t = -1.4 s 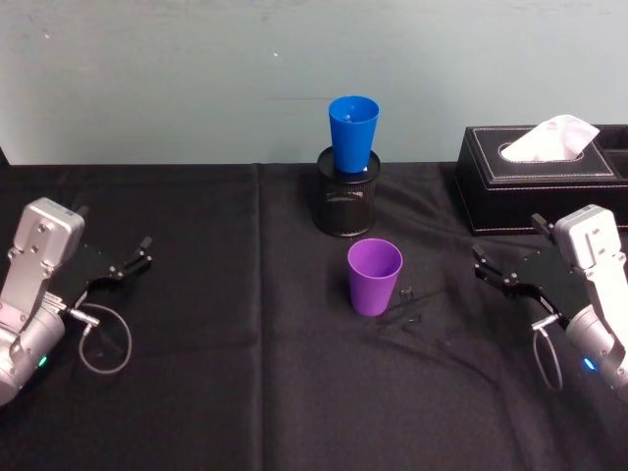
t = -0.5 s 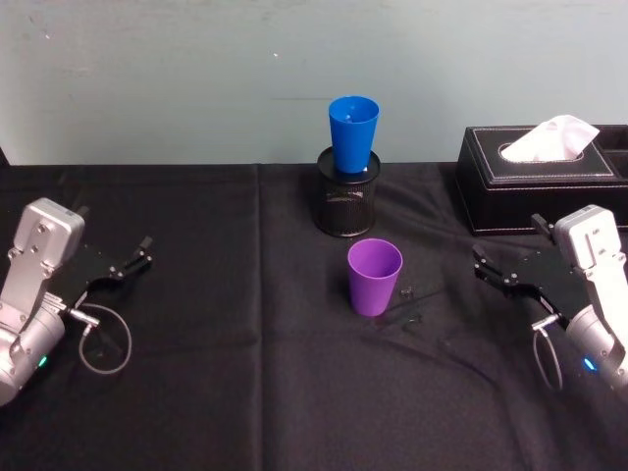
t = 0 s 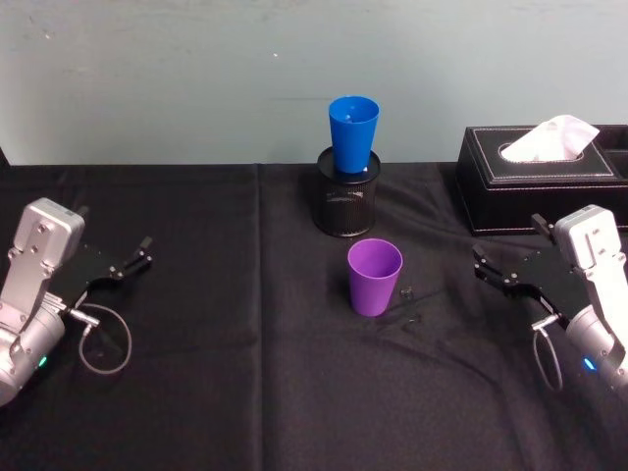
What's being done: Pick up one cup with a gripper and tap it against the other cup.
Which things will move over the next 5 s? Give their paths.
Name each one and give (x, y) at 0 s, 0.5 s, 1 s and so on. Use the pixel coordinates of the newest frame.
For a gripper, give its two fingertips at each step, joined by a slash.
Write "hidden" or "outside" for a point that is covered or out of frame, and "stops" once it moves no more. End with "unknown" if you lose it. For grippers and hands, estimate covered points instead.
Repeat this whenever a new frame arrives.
purple plastic cup: (374, 276) (374, 276) (374, 276) (374, 276) (373, 275) (373, 275) (375, 262) (378, 241) (381, 220) (383, 213) (382, 214)
robot's right gripper: (479, 250)/(534, 220) (463, 272)/(512, 234) (416, 298)/(455, 261) (378, 299)/(416, 263) (360, 289)/(399, 255) (349, 285)/(386, 255) (352, 276)/(381, 252) (360, 239)/(390, 214) (360, 215)/(391, 190) stops

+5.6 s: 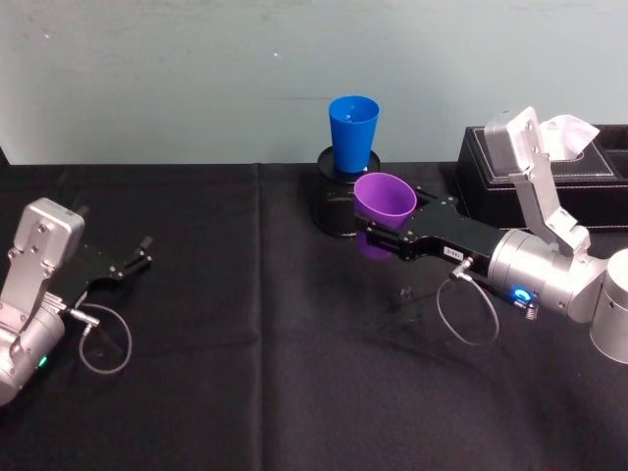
purple plastic cup: (382, 215) (382, 215) (382, 215) (382, 215) (382, 215) (382, 215) (382, 215) (376, 204) (366, 181) (360, 167) (356, 161)
robot's right gripper: (360, 219)/(390, 193) (360, 219)/(390, 193) (360, 219)/(390, 193) (360, 219)/(390, 193) (360, 219)/(390, 193) (360, 219)/(390, 193) (360, 219)/(390, 193) (357, 218)/(387, 193) (342, 180)/(372, 159) (338, 161)/(368, 146) (333, 157)/(363, 142)

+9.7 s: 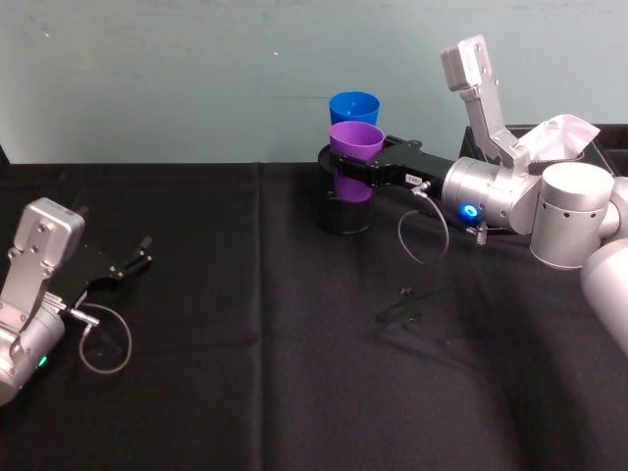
purple plastic cup: (355, 160) (355, 160) (355, 160) (355, 160) (355, 160) (355, 160) (355, 160) (356, 166) (359, 180) (364, 192) (370, 200)
robot's right gripper: (334, 157)/(363, 142) (334, 157)/(363, 142) (334, 157)/(363, 142) (334, 157)/(363, 142) (334, 157)/(363, 142) (334, 157)/(363, 142) (334, 157)/(363, 142) (334, 159)/(364, 143) (335, 179)/(364, 161) (344, 196)/(374, 174) (346, 200)/(376, 177)

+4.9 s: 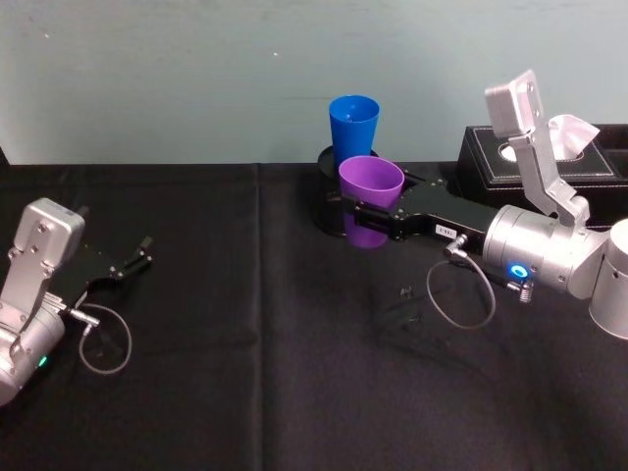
purple plastic cup: (370, 199) (372, 202) (374, 213) (376, 236) (378, 260) (379, 271) (379, 273) stops
robot's right gripper: (346, 200)/(376, 177) (346, 199)/(376, 176) (356, 224)/(387, 201) (366, 255)/(396, 231) (360, 267)/(389, 245) (356, 274)/(384, 252) (356, 276)/(385, 253) (353, 275)/(393, 246) (388, 232)/(434, 205) (447, 221)/(501, 207) (445, 234)/(502, 215)

